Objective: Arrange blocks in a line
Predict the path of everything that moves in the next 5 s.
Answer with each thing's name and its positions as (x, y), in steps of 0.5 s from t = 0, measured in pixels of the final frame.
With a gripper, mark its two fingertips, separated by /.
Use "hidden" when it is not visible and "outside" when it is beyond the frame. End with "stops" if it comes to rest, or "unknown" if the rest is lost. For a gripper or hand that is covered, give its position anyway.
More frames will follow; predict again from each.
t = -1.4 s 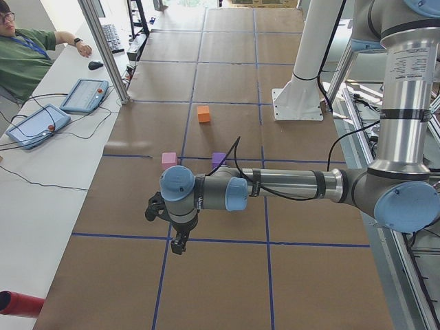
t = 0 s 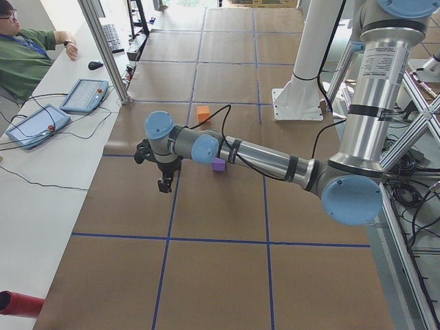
orange block: (203, 114) (203, 114) (203, 114) (203, 114) (203, 114) (203, 114) (200, 127) (195, 142) (191, 157) stops
black robot gripper: (164, 192)/(168, 190) (181, 151)/(183, 147) (193, 124)/(194, 119) (198, 122)/(199, 116) (203, 120)/(204, 114) (203, 120)/(204, 113) (199, 133)/(200, 127) (193, 148)/(195, 142) (188, 163)/(190, 157) (173, 170)/(176, 165) (162, 185)/(165, 180)

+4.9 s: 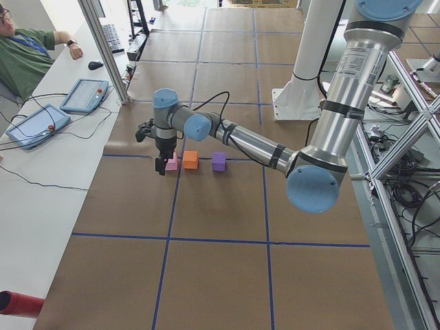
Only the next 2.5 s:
black robot gripper: (161, 175)/(164, 170) (166, 218)/(169, 213) (170, 255)/(174, 251) (169, 253)/(173, 248) stops

